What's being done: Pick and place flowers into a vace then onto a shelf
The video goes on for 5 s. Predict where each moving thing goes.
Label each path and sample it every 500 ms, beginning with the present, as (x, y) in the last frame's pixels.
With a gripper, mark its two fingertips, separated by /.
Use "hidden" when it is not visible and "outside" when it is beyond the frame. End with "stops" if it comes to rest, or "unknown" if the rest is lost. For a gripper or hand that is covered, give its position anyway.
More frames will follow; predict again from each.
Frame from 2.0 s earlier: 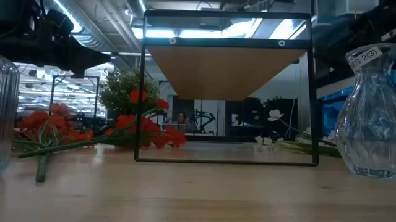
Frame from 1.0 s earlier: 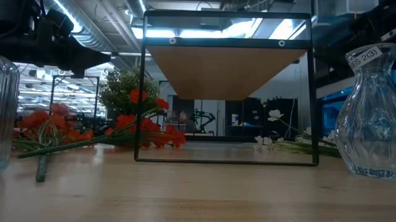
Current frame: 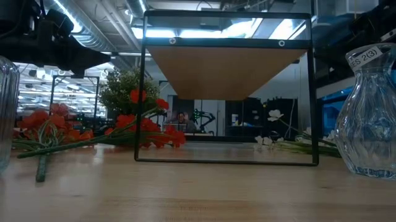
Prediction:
robot's left gripper: (110, 59)/(110, 59) (110, 59)/(110, 59) (110, 59)/(110, 59) (110, 59)/(110, 59) (110, 58)/(110, 58) (110, 60)/(110, 60) (111, 56)/(111, 56) (113, 60)/(113, 60) (125, 52)/(125, 52) (131, 56)/(131, 56) (132, 52)/(132, 52)
robot's right gripper: (319, 51)/(317, 52) (319, 51)/(317, 52) (319, 51)/(317, 52) (319, 51)/(317, 52) (319, 51)/(317, 52) (319, 50)/(317, 51) (314, 53)/(313, 54) (309, 49)/(309, 49) (302, 57)/(302, 58) (311, 69)/(311, 69) (330, 80)/(330, 80)

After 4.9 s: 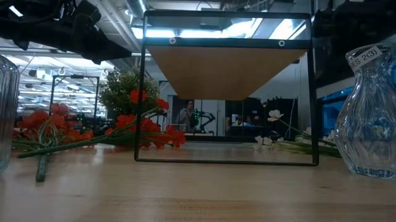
white flower bouquet: (311, 141) (311, 141) (311, 141) (311, 141) (311, 141) (311, 141) (311, 141) (311, 141) (311, 141) (311, 141) (302, 141)
robot's left gripper: (131, 53)/(131, 53) (133, 45)/(133, 45) stops
robot's right gripper: (326, 79)/(326, 79) (358, 89)/(358, 89) (359, 91)/(360, 93) (357, 90)/(360, 97) (351, 114)/(355, 117) (343, 118)/(350, 120) (350, 136)/(358, 137) (352, 146)/(362, 145) (358, 162)/(369, 160) (352, 162)/(363, 160) (351, 160)/(355, 160)

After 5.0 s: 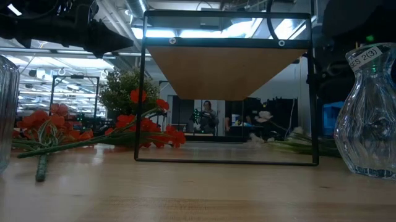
white flower bouquet: (302, 141) (301, 137) (306, 117) (308, 77) (308, 35) (318, 7) (340, 2) hidden (373, 3) (363, 3) (354, 2)
robot's left gripper: (133, 43)/(133, 43) (133, 43)/(133, 43) (133, 44)/(133, 43) (133, 44)/(133, 44) (133, 44)/(133, 44) (133, 44)/(133, 44) (133, 43)/(133, 43) (133, 43)/(133, 43) (133, 43)/(133, 43) (132, 40)/(132, 39) (128, 33)/(128, 33)
robot's right gripper: (351, 160)/(355, 160) (355, 153)/(355, 153) (348, 125)/(348, 125) (331, 85)/(331, 85) (310, 51)/(310, 51) (325, 9)/(325, 9) outside outside outside outside outside

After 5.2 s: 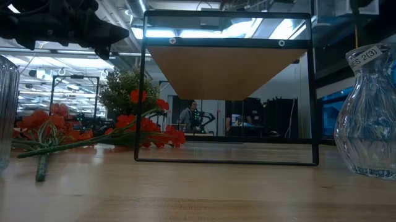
white flower bouquet: (353, 2) (346, 5) (346, 11) (347, 19) (350, 22) (350, 18) (346, 20) stops
robot's left gripper: (128, 33)/(128, 33) (127, 37)/(127, 37) (127, 37)/(127, 37) (127, 37)/(127, 37) (127, 37)/(127, 37) (127, 36)/(127, 36) (123, 31)/(123, 31) (115, 28)/(115, 28) (108, 23)/(108, 23) stops
robot's right gripper: outside outside outside outside outside/(329, 5) outside outside outside outside outside outside

